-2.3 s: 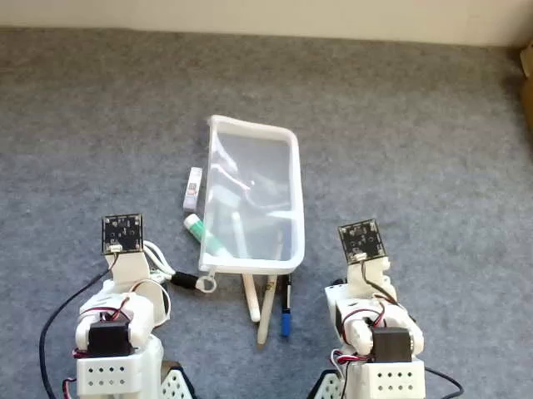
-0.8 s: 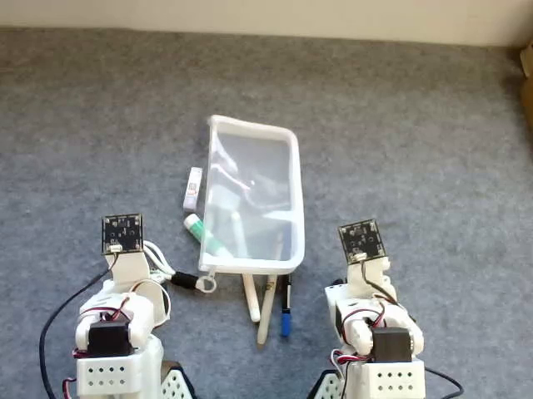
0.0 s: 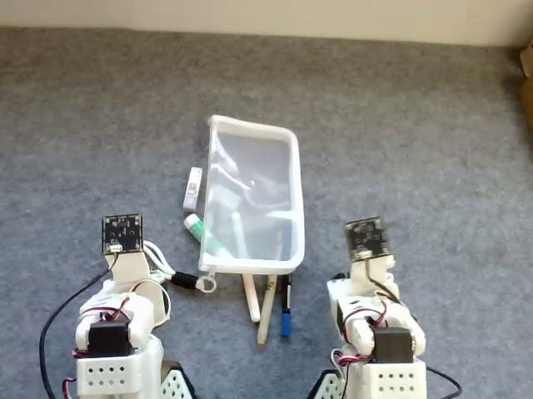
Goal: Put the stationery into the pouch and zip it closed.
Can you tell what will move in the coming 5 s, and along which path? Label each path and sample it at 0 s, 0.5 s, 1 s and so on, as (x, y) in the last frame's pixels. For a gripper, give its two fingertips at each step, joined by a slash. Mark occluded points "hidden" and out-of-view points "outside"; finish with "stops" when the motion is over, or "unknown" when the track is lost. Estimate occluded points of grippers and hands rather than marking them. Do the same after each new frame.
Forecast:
translucent zipper pouch: (252, 196) (252, 196) (252, 196) (252, 196) (250, 194) (256, 189) (269, 184) (282, 180) (285, 179) stops
right gripper: (339, 275)/(347, 273) (292, 280)/(307, 276) (245, 285)/(266, 278) (216, 286)/(242, 278) (205, 282)/(223, 277) (212, 275)/(222, 271) (229, 268)/(238, 264) (247, 261)/(254, 258) (252, 264)/(259, 262) (257, 268)/(264, 266) (256, 269)/(264, 268)

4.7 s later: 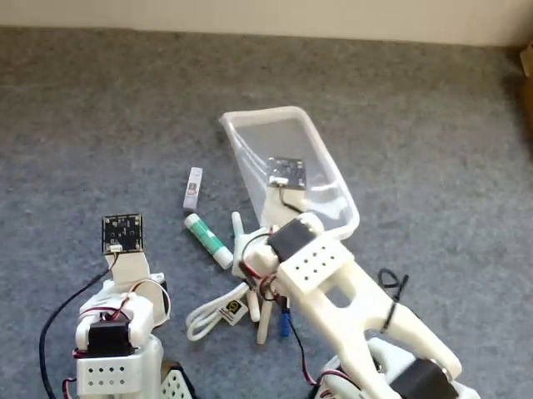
right gripper: (259, 269)/(266, 268) (253, 269)/(262, 268) (248, 268)/(257, 268) (242, 268)/(262, 269) (243, 270)/(269, 271) (244, 272)/(272, 273) (251, 275)/(266, 276) (253, 276)/(261, 277) (253, 276)/(261, 277) (249, 273)/(257, 273) (247, 280)/(254, 280)

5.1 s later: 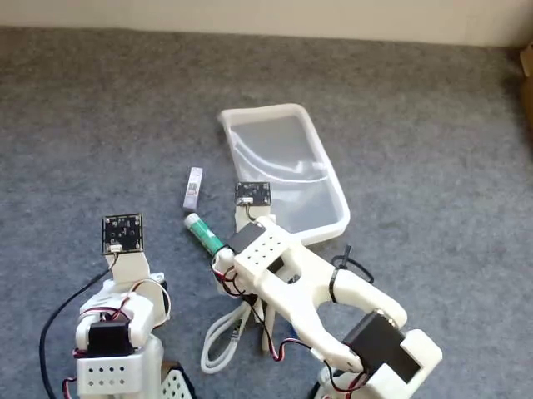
translucent zipper pouch: (284, 177) (284, 177) (284, 177) (281, 178) (277, 178) stops
left gripper: (147, 275)/(157, 276) (147, 275)/(157, 276) (147, 275)/(157, 276) (147, 275)/(157, 276) (147, 275)/(157, 276) (147, 275)/(157, 276) (147, 275)/(157, 276) (151, 270)/(164, 272) (166, 246)/(199, 251) (185, 225)/(232, 235) (207, 221)/(244, 237)
right gripper: (247, 282)/(254, 282) (245, 280)/(253, 280) (244, 279)/(252, 279) (244, 275)/(252, 274) (245, 272)/(253, 269) (246, 268)/(253, 263) (248, 256)/(255, 252) (249, 247)/(257, 242) stops

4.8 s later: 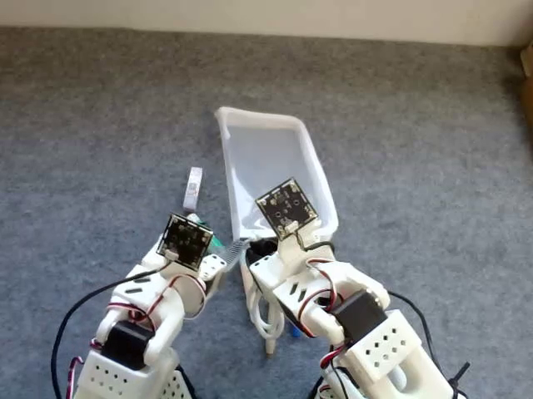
translucent zipper pouch: (275, 178) (273, 173) (279, 183) (249, 173) (233, 168) (238, 171) (240, 187) (240, 190) (228, 188) (212, 185) (198, 185)
left gripper: (203, 223)/(248, 239) (212, 219)/(238, 234) (209, 219)/(216, 224) (182, 212)/(191, 216) (166, 207)/(181, 212) (169, 209)/(193, 217) (174, 210)/(187, 218) (175, 209)/(184, 216) (162, 201)/(169, 208) (145, 190)/(152, 200) (140, 181)/(148, 187)
right gripper: (251, 244)/(259, 240) (251, 244)/(259, 240) (253, 242)/(261, 238) (273, 230)/(281, 227) (286, 224)/(294, 221) (282, 237)/(290, 233) (265, 253)/(273, 248) (260, 257)/(272, 249) (275, 244)/(299, 238) (294, 228)/(331, 224) (298, 224)/(337, 221)

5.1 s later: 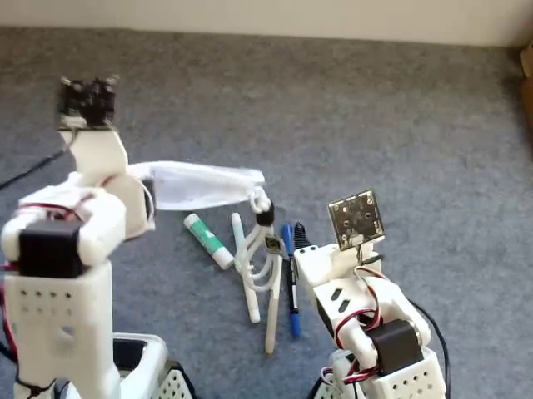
translucent zipper pouch: (196, 185) (143, 172) (124, 190) (121, 190) (119, 190) (117, 190) (115, 189) (113, 189) (112, 191) stops
left gripper: (140, 180)/(148, 184) (87, 180)/(93, 185) (67, 202)/(73, 206) (65, 202)/(72, 206) (65, 203)/(72, 208) (64, 205)/(71, 209) (62, 206)/(69, 210) (60, 207)/(67, 211) (61, 209)/(67, 213) (61, 209)/(67, 214) (65, 210)/(71, 215)
right gripper: (298, 224)/(337, 221) (298, 224)/(337, 221) (295, 243)/(328, 233) (288, 246)/(319, 237) (283, 251)/(311, 242) (282, 254)/(306, 246) (282, 255)/(302, 249) (283, 257)/(297, 251) stops

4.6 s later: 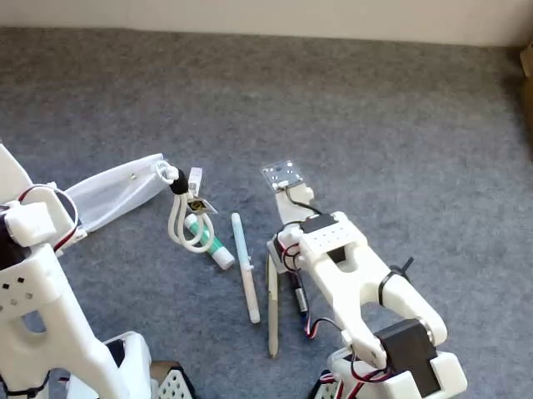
translucent zipper pouch: (112, 191) (117, 192) (122, 194) (122, 196) (123, 198) (124, 200) stops
blue-capped marker: (296, 281) (295, 281) (295, 281) (291, 267) (284, 250) (276, 232) (253, 214) (217, 199) (184, 181) (159, 154) (135, 152)
left gripper: (61, 209)/(67, 214) (66, 211)/(72, 215) (71, 212)/(77, 216) (72, 213)/(79, 218) stops
right gripper: (284, 257)/(294, 253) (283, 257)/(293, 252) (282, 257)/(292, 252) (276, 239)/(287, 234) (269, 222)/(281, 215) (261, 206)/(276, 197) (237, 193)/(254, 182) (199, 187)/(220, 173) (168, 171)/(195, 156) (145, 141)/(176, 127) (120, 137)/(146, 123)

